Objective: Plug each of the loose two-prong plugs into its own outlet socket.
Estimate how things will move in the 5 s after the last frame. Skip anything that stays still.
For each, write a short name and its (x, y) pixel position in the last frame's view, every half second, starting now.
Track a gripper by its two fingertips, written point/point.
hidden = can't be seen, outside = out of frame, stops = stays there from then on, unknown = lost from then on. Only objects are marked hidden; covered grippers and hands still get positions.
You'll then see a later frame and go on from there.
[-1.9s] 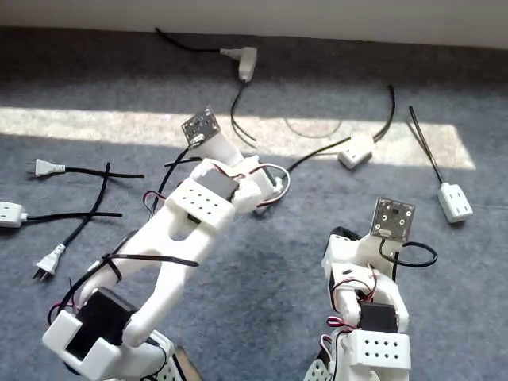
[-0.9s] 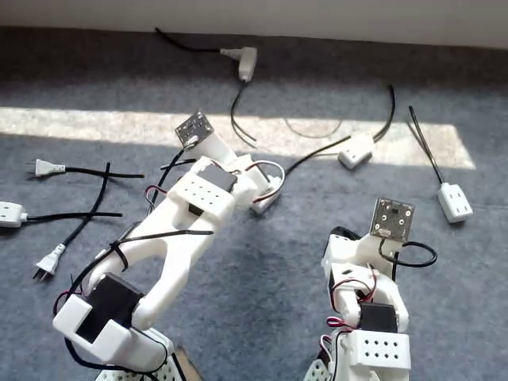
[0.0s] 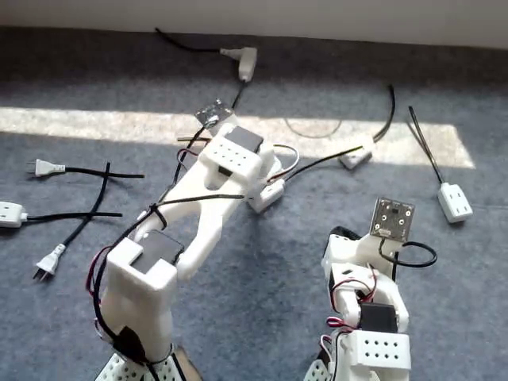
white outlet socket with black cord: (266, 194) (266, 194) (266, 193) (263, 184) (261, 178) (261, 178) (261, 178) (261, 177) (260, 175) (269, 172) hidden
white two-prong plug with black cord: (254, 189) (254, 188) (254, 187) (249, 174) (245, 164) (245, 164) (245, 164) (245, 163) (245, 161) (251, 162) (279, 146)
left gripper: (260, 191)/(248, 190) (267, 192)/(245, 189) (277, 174)/(242, 174) (215, 137)/(182, 153) (168, 122)/(140, 148) (172, 136)/(145, 160) (176, 150)/(149, 173) (170, 154)/(144, 176) (170, 154)/(144, 176) (170, 156)/(144, 178) (171, 160)/(146, 183)
right gripper: (337, 231)/(348, 235) (337, 231)/(348, 235) (337, 230)/(350, 234) (339, 227)/(354, 237) (330, 210)/(348, 227) (302, 174)/(326, 194) (274, 138)/(305, 162) (253, 150)/(284, 169) (245, 170)/(275, 184) (259, 162)/(280, 181) (290, 142)/(307, 159)

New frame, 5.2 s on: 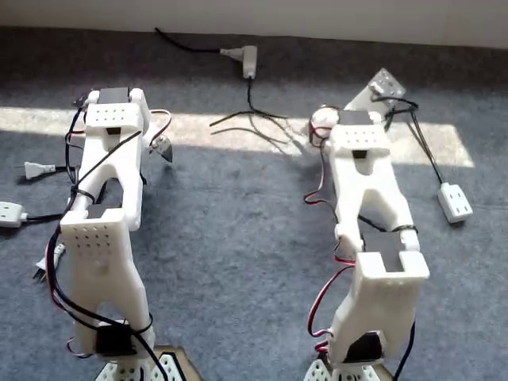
white outlet socket with black cord: hidden (340, 68) (334, 68) (324, 68) (318, 67) stops
white two-prong plug with black cord: (306, 129) (313, 93) (312, 78) (305, 78) (301, 79) stops
right gripper: (312, 125)/(330, 141) (325, 85)/(345, 92) (352, 69)/(374, 76) (388, 68)/(413, 83) (414, 89)/(441, 106) (423, 140)/(452, 152) (432, 192)/(463, 199) (437, 204)/(466, 208) (441, 206)/(467, 208) (431, 194)/(454, 202) (421, 182)/(442, 195)

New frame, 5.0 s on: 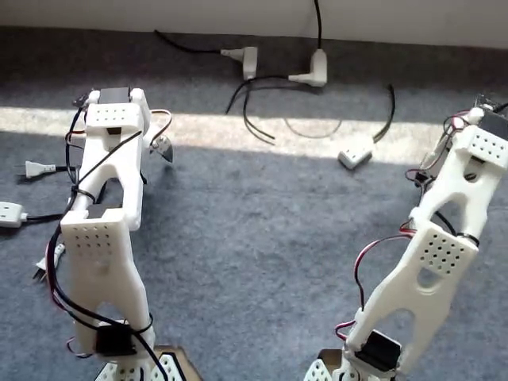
white outlet socket with black cord: hidden (353, 181) (268, 206) (255, 204) (242, 201) stops
left gripper: (171, 163)/(146, 184) (171, 163)/(146, 184) (171, 163)/(146, 184) (171, 163)/(146, 184) (171, 163)/(146, 184) (112, 128)/(76, 154) (68, 190)/(24, 215) (74, 250)/(31, 259) (56, 277)/(33, 267) (62, 278)/(34, 267) (59, 277)/(42, 266)
right gripper: (421, 182)/(442, 195) (337, 173)/(361, 185) (254, 201)/(277, 214) (244, 197)/(266, 211) (235, 194)/(255, 208) (229, 194)/(251, 208) (244, 201)/(263, 218) (249, 206)/(264, 222) stops

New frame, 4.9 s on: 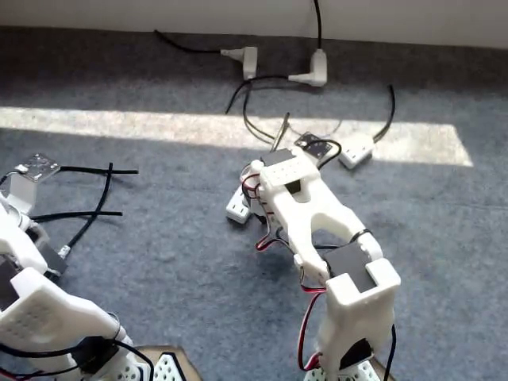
white two-prong plug with black cord: (55, 262) (55, 262) (55, 261) (57, 258) (62, 254) (66, 250) (67, 249) (69, 245) (73, 157) (95, 104) (231, 112)
left gripper: (57, 277)/(42, 266) (65, 278)/(42, 266) (73, 278)/(43, 266) (68, 275)/(47, 263) (66, 268)/(54, 257) (80, 268)/(57, 254) (74, 264)/(59, 253) (72, 256)/(61, 247) (82, 161)/(65, 162) (110, 98)/(94, 110) (240, 109)/(226, 118)
right gripper: (249, 206)/(264, 222) (249, 206)/(264, 222) (249, 206)/(264, 222) (249, 206)/(264, 222) (249, 206)/(264, 222) (249, 206)/(264, 222) (249, 206)/(264, 222) (249, 206)/(264, 222) (248, 205)/(267, 218) stops

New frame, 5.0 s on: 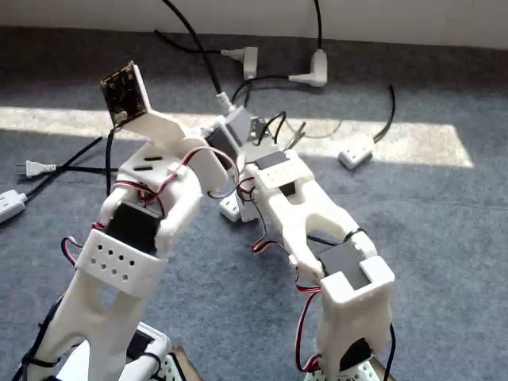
white two-prong plug with black cord: (231, 112) (165, 130) (171, 143) (181, 148) (207, 156) (210, 158) (212, 160) (210, 158) (213, 160) (219, 164) (220, 164)
left gripper: (240, 109)/(226, 118) (166, 117)/(169, 135) (171, 133)/(176, 152) (182, 134)/(187, 155) (208, 146)/(210, 164) (211, 147)/(213, 163) (214, 148)/(216, 162) (213, 147)/(214, 161) (217, 150)/(217, 162) (223, 154)/(222, 165) (224, 154)/(223, 166)
right gripper: (247, 214)/(269, 217) (260, 210)/(282, 211) (268, 183)/(294, 186) (221, 202)/(246, 198) (214, 198)/(243, 191) (243, 185)/(271, 181) (272, 171)/(300, 171) (247, 179)/(273, 175) (250, 179)/(275, 174) (264, 180)/(287, 174) (247, 191)/(270, 183)

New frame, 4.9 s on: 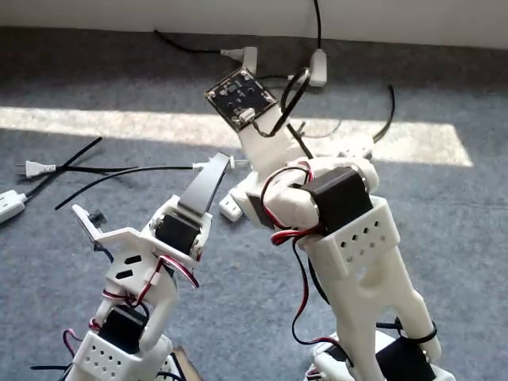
left gripper: (223, 154)/(222, 165) (226, 156)/(225, 167) (229, 157)/(227, 169) (220, 154)/(218, 165) (219, 157)/(212, 162) (224, 164)/(210, 164) (231, 180)/(218, 178) (238, 195)/(226, 192) (241, 202)/(229, 198) stops
right gripper: (248, 195)/(271, 187) (245, 173)/(269, 167) (252, 163)/(275, 158) (324, 172)/(350, 172) (335, 209)/(361, 211) (320, 249)/(344, 253) stops

